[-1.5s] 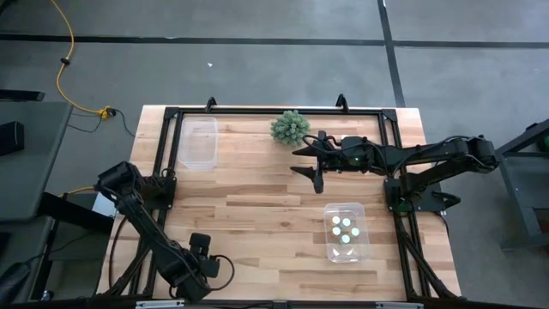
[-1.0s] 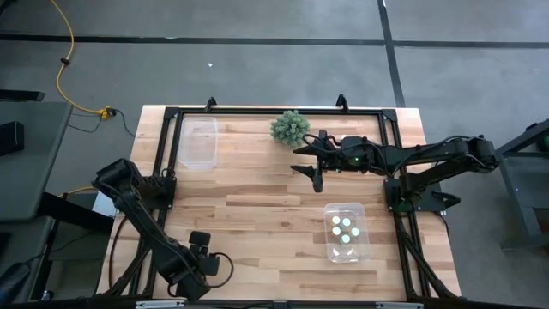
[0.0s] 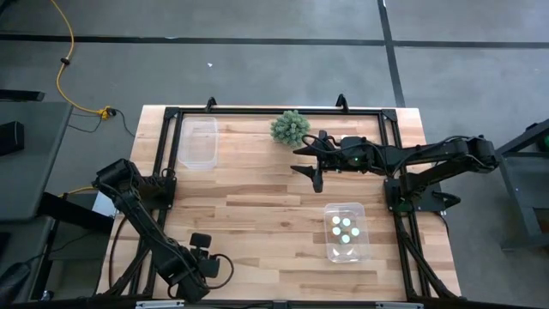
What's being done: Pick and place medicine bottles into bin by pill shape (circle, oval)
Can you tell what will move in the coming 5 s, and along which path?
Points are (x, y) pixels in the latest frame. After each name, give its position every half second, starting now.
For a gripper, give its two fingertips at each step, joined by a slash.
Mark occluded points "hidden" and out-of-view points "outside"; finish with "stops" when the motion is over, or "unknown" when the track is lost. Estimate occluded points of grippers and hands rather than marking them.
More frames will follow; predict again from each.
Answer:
robot's left gripper: (204, 263)/(202, 271) (207, 258)/(205, 264) (222, 216)/(220, 223) (240, 178)/(240, 184) (246, 165)/(246, 172) (254, 167)/(254, 173) (255, 167)/(256, 173) (255, 167)/(256, 173) (256, 167)/(256, 173) (255, 166)/(256, 173) (257, 161)/(258, 174)
robot's right gripper: (290, 166)/(293, 153) (290, 166)/(293, 153) (292, 178)/(293, 164) (284, 192)/(286, 179) (260, 182)/(263, 169) (252, 179)/(256, 166) (250, 181)/(253, 168) (250, 179)/(253, 169) stops

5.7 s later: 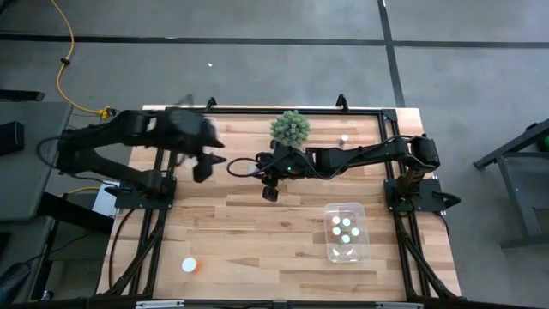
white-capped bottle of pink pills: (254, 171) (252, 147) (250, 153) (250, 157) (250, 156) (250, 155) (250, 155) (251, 157) (253, 164) (266, 178) (273, 182)
robot's left gripper: (224, 148)/(226, 160) (232, 161)/(233, 170) (257, 160)/(258, 171) (258, 157)/(259, 169) (257, 156)/(258, 166) (257, 157)/(258, 163) (257, 157)/(258, 163) (257, 155)/(258, 161) (258, 163)/(259, 168) (266, 179)/(266, 185) (273, 183)/(274, 188)
robot's right gripper: (251, 174)/(253, 168) (247, 152)/(249, 146) (245, 158)/(245, 152) (245, 163)/(245, 157) (245, 162)/(245, 156) (244, 162)/(245, 156) (245, 162)/(245, 156) (244, 163)/(245, 153) (268, 155)/(269, 142) (275, 177)/(275, 164) (276, 189)/(276, 176)

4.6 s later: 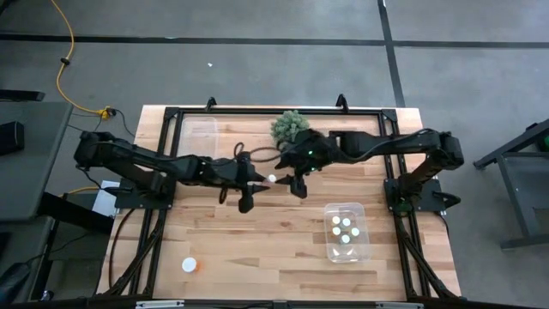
white-capped bottle of pink pills: (269, 181) (274, 183) (273, 182) (273, 182) (283, 177) hidden hidden hidden hidden hidden hidden
robot's left gripper: (268, 181)/(269, 186) (273, 183)/(274, 189) (273, 184)/(273, 189) (273, 184)/(273, 189) (265, 177)/(265, 188) (252, 162)/(254, 176) (251, 159)/(254, 174) (250, 153)/(255, 168) stops
robot's right gripper: (275, 182)/(275, 169) (276, 188)/(276, 176) (275, 187)/(275, 178) (275, 185)/(275, 179) (283, 177)/(283, 172) (313, 194)/(313, 189) (351, 248)/(352, 242) (359, 252)/(362, 246) (354, 248)/(357, 243) stops

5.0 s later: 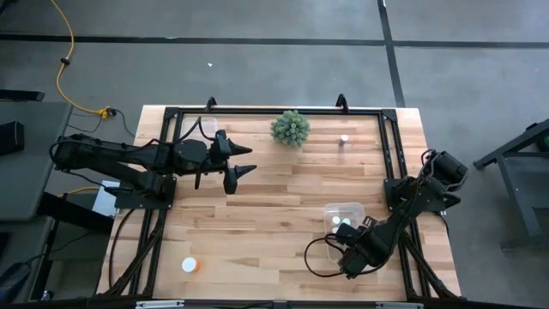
robot's left gripper: (252, 151)/(256, 166) (252, 151)/(256, 166) (256, 162)/(257, 177) (258, 158)/(258, 172) (258, 149)/(259, 165) (257, 153)/(259, 168) stops
robot's right gripper: (351, 251)/(358, 241) (355, 256)/(360, 244) (322, 213)/(327, 202) (292, 183)/(293, 173) (289, 173)/(290, 160) (289, 173)/(290, 160) (289, 173)/(290, 160) (295, 152)/(301, 146) (341, 139)/(353, 140) (339, 138)/(349, 139) (337, 138)/(348, 138)

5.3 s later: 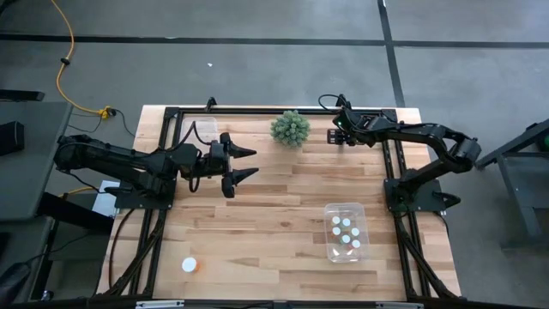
white-capped bottle of purple pills: (343, 140) hidden hidden hidden hidden (340, 146) (335, 144) (330, 142) (325, 140) (299, 152) (272, 167)
robot's left gripper: (257, 153)/(259, 169) (257, 153)/(259, 169) (257, 153)/(259, 169) (257, 153)/(259, 169) (257, 152)/(259, 167) (256, 151)/(259, 167) (256, 151)/(259, 167) (256, 151)/(259, 167) (253, 148)/(255, 164) (245, 146)/(248, 161) (256, 164)/(256, 181)
robot's right gripper: (338, 138)/(349, 139) (338, 138)/(349, 139) (339, 145)/(349, 144) (335, 152)/(346, 152) (338, 146)/(348, 146) (337, 142)/(347, 141) (337, 144)/(344, 142) (338, 144)/(341, 143) (327, 145)/(329, 144) (302, 157)/(304, 154) (274, 173)/(275, 169)

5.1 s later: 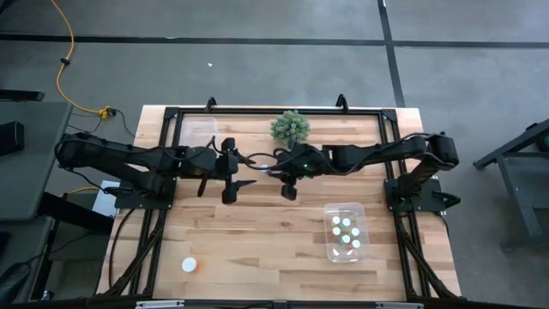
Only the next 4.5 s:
white-capped bottle of purple pills: (267, 170) (267, 183) (267, 191) (267, 191) (267, 191) hidden hidden (269, 182) (264, 177) (260, 179)
robot's left gripper: (256, 164)/(256, 181) (253, 162)/(254, 178) (243, 168)/(244, 184) (228, 146)/(232, 161) (228, 145)/(231, 161) (228, 145)/(231, 161) (227, 146)/(231, 162) (217, 144)/(220, 159) (231, 155)/(235, 168) (252, 170)/(252, 185)
robot's right gripper: (271, 175)/(272, 171) (266, 176)/(267, 172) (270, 181)/(271, 177) (267, 196)/(268, 182) (270, 199)/(272, 186) (271, 197)/(272, 189) (271, 195)/(272, 192) (272, 187)/(272, 183) (262, 179)/(263, 175) (262, 185)/(262, 181)

